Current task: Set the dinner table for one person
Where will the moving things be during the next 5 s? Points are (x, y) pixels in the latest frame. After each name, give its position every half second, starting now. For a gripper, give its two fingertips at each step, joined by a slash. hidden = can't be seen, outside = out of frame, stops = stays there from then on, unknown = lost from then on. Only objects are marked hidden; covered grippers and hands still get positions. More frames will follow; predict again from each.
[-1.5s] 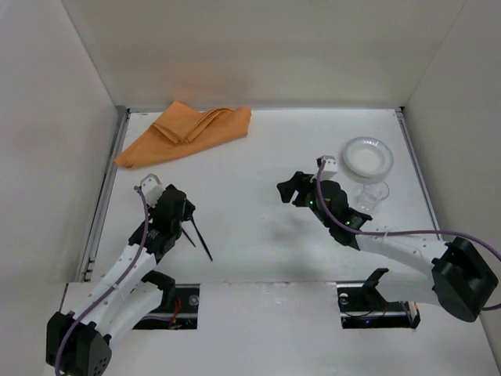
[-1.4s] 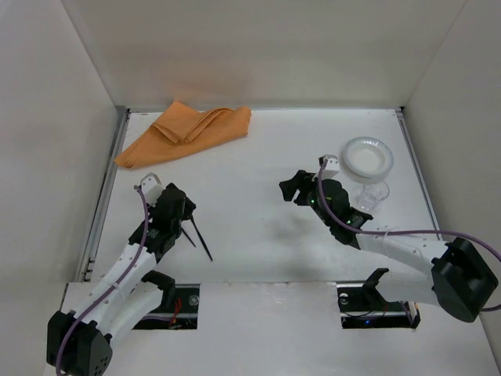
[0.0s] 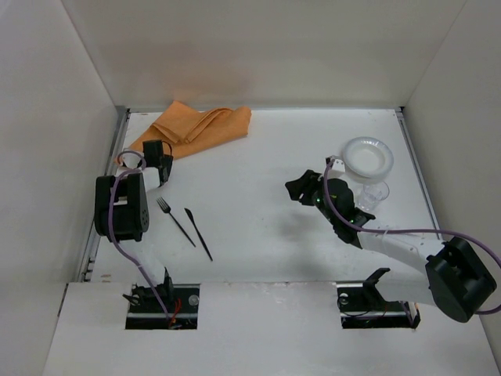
orange cloth placemat: (186, 135) (206, 127) (226, 120) (244, 129) (256, 142) (257, 143) (257, 143) (256, 151) (253, 158) (251, 165) (251, 167)
robot's left gripper: (166, 170)/(168, 160) (168, 158)/(169, 155) (213, 148)/(214, 145) (255, 174)/(256, 172) (250, 186)/(256, 178) (210, 189)/(218, 178) (217, 186)/(226, 179) (229, 197)/(231, 196) (233, 212)/(235, 210) (235, 221)/(238, 220) (236, 222)/(239, 221)
robot's right gripper: (287, 183)/(298, 184) (286, 182)/(296, 184) (288, 182)/(299, 184) (292, 179)/(304, 182) (293, 179)/(306, 183) (291, 181)/(305, 185) (290, 183)/(304, 187) (290, 184)/(303, 188) (267, 170)/(283, 173) (261, 168)/(275, 173) (257, 167)/(270, 171)

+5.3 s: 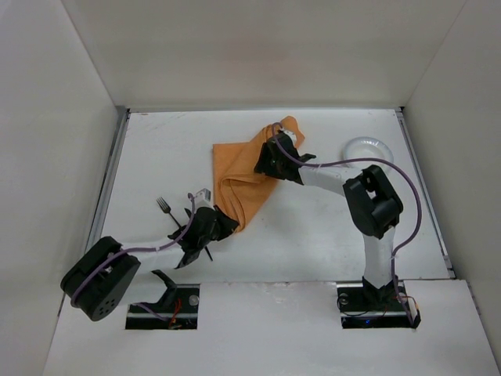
orange cloth placemat: (250, 168) (249, 173) (248, 177) (258, 181) (273, 190) (279, 195) (279, 195) (270, 190) (265, 188) stops
robot's left gripper: (235, 224)/(237, 223) (231, 231)/(233, 230) (229, 232)/(233, 230) (223, 227)/(228, 224) (210, 228)/(218, 222) (208, 214)/(216, 209) (226, 215)/(233, 210) (207, 212)/(213, 205) (200, 206)/(206, 199) (215, 207)/(223, 201) (204, 206)/(212, 199)
robot's right gripper: (257, 169)/(270, 173) (253, 176)/(266, 180) (258, 178)/(259, 178) (291, 181)/(292, 181) (334, 193)/(336, 195) (335, 200)/(346, 206) (300, 218)/(303, 219) (279, 206)/(283, 207) (276, 196)/(283, 198) (302, 190)/(314, 196) (318, 197)/(330, 205)

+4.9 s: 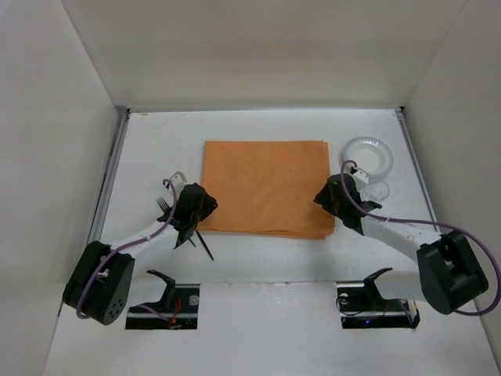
robot's left gripper: (206, 205)/(214, 199) (191, 209)/(200, 201) (196, 208)/(203, 203) (198, 207)/(201, 205) (195, 207)/(197, 205) (195, 205)/(199, 201) (188, 190)/(196, 183) (196, 199)/(204, 193) stops
robot's right gripper: (318, 196)/(330, 204) (321, 216)/(331, 225) (320, 226)/(328, 233) (319, 230)/(321, 233) (315, 217)/(316, 218) (316, 217)/(323, 222) (323, 188)/(329, 192) (380, 145)/(385, 151) (392, 158)/(398, 170) (382, 164)/(386, 175) (381, 160)/(381, 160)

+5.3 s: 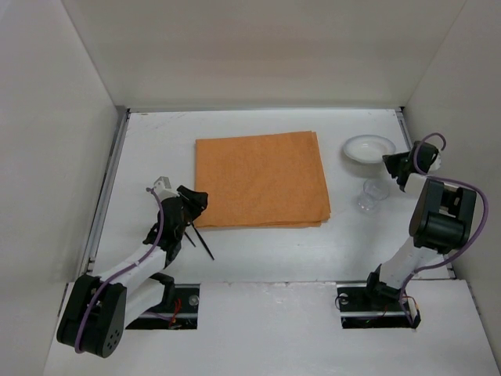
white plate: (369, 149) (322, 150) (265, 151) (255, 168) (255, 174) (256, 180) stops
robot's left gripper: (197, 199)/(205, 193) (197, 198)/(204, 192) (193, 197)/(199, 192) (193, 197)/(197, 193) (192, 196)/(196, 193) (193, 197)/(197, 193) (190, 197)/(196, 192) (193, 198)/(201, 191) (208, 173)/(216, 167) (210, 167)/(218, 160) (197, 197)/(205, 190)
robot's right gripper: (386, 158)/(386, 158) (380, 135)/(380, 135) (286, 151)/(286, 151) (274, 168)/(274, 168) (268, 174)/(268, 174) (275, 180)/(275, 180) (274, 183)/(279, 190) (288, 195)/(299, 201) (378, 185)/(386, 194) (384, 189)/(394, 200) (382, 196)/(386, 199)

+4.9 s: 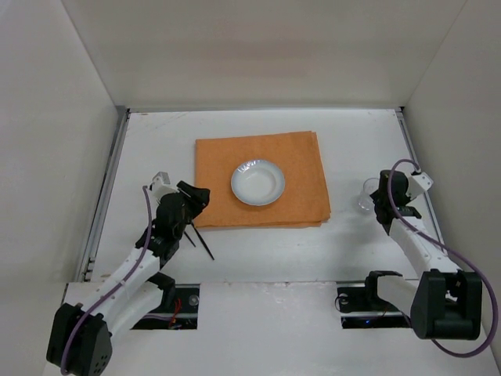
clear plastic cup: (371, 195) (340, 170) (304, 142) (296, 143) (297, 146) stops
robot's left gripper: (199, 196)/(208, 189) (196, 194)/(204, 188) (196, 195)/(204, 188) (196, 196)/(205, 189) (196, 196)/(205, 189) (195, 196)/(203, 190) (192, 206)/(198, 202) (193, 233)/(202, 229) (196, 239)/(203, 236) (199, 238)/(203, 236) (193, 232)/(196, 230)
robot's right gripper: (382, 194)/(389, 201) (382, 185)/(382, 185) (319, 134)/(319, 134) (309, 137)/(309, 137) (309, 141)/(309, 141) (306, 136)/(315, 138) (319, 136)/(331, 140) (305, 180)/(310, 181) (298, 186)/(307, 187) stops

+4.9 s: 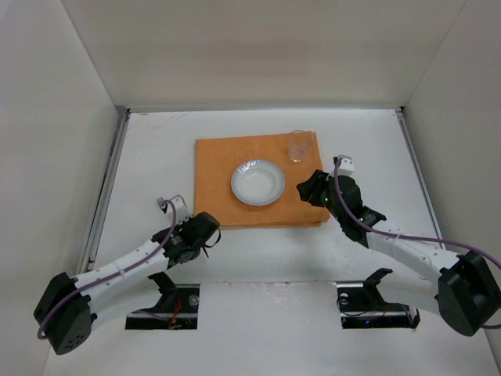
black knife: (196, 230) (209, 212) (285, 183) (297, 188) (299, 186) stops
robot's left gripper: (195, 234)/(198, 232) (208, 213)/(212, 212) (285, 184)/(288, 183) (296, 190)/(300, 190) (299, 191)/(302, 190) (299, 193)/(304, 192) (287, 181)/(295, 179) (184, 213)/(192, 208) (173, 230)/(180, 225) (175, 226)/(180, 222) (174, 220)/(177, 218)
robot's right gripper: (298, 185)/(308, 187) (302, 184)/(314, 186) (324, 178)/(335, 184) (325, 179)/(335, 184) (324, 179)/(335, 184) (324, 179)/(335, 184) (327, 180)/(333, 183) (324, 181)/(332, 185) (320, 182)/(330, 187) stops

